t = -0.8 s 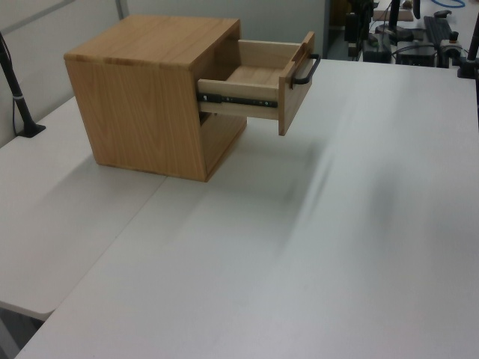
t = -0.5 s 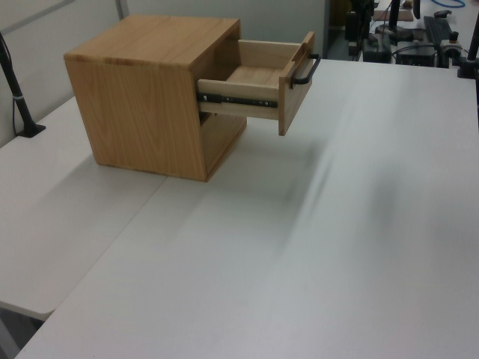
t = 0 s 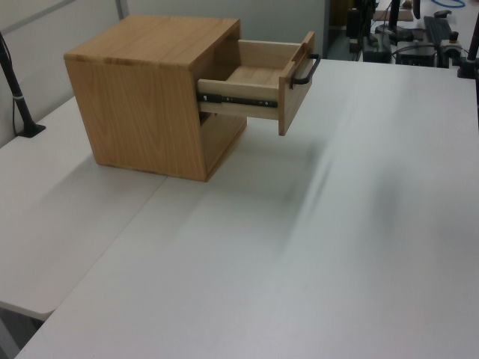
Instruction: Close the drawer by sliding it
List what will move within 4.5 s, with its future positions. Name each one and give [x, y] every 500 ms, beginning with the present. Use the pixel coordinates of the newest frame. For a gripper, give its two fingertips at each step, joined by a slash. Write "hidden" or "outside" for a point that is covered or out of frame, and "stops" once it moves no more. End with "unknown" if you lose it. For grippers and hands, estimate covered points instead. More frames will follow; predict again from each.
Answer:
wooden drawer with black handle: [257, 81] [257, 81] [257, 81] [253, 80] [228, 78] [195, 75] [179, 73] stops
gripper: [365, 37]/[354, 52] [362, 46]/[357, 53] [349, 57]/[349, 57] [322, 76]/[322, 77] [288, 74]/[288, 74] [251, 75]/[250, 75] [228, 79]/[228, 79] [238, 71]/[237, 71] [306, 64]/[303, 66] [345, 53]/[331, 66]

